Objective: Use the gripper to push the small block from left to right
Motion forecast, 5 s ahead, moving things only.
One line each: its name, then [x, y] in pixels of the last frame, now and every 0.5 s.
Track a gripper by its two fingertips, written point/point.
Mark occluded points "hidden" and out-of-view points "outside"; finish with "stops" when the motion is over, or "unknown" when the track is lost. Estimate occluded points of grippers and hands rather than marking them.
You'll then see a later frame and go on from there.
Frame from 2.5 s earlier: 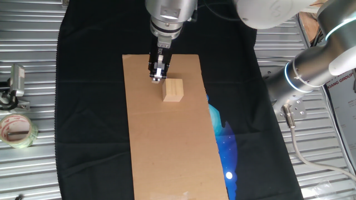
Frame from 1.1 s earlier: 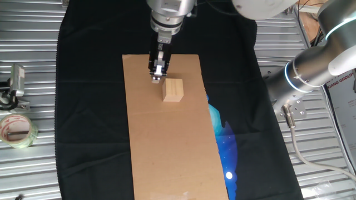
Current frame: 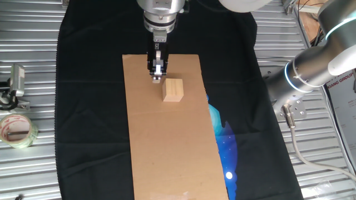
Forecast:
small wooden block: [156, 80] [156, 80] [155, 79] [156, 77] [158, 77] [159, 77] [161, 74] [163, 71] stops
gripper: [156, 80]/[156, 80] [156, 80]/[156, 80] [156, 79]/[156, 79] [157, 77]/[157, 77] [157, 77]/[157, 77] [157, 77]/[157, 77] [157, 76]/[157, 76] [162, 70]/[162, 70] stops

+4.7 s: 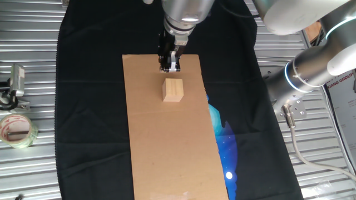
small wooden block: [164, 69] [164, 69] hidden hidden hidden hidden hidden hidden hidden [169, 64] [170, 63]
gripper: [163, 69]/[163, 69] [162, 69]/[162, 69] [164, 68]/[164, 68] [165, 68]/[165, 68] [165, 67]/[165, 67] [165, 67]/[165, 67] [165, 67]/[165, 67] [166, 66]/[166, 66] [167, 65]/[167, 65] [168, 64]/[168, 64] [169, 62]/[169, 62]

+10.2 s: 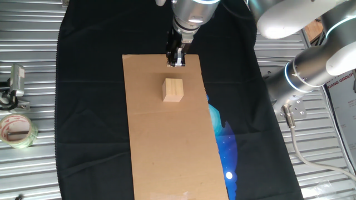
small wooden block: [171, 64] [171, 64] [171, 65] [171, 66] [171, 67] [171, 68] [171, 69] stops

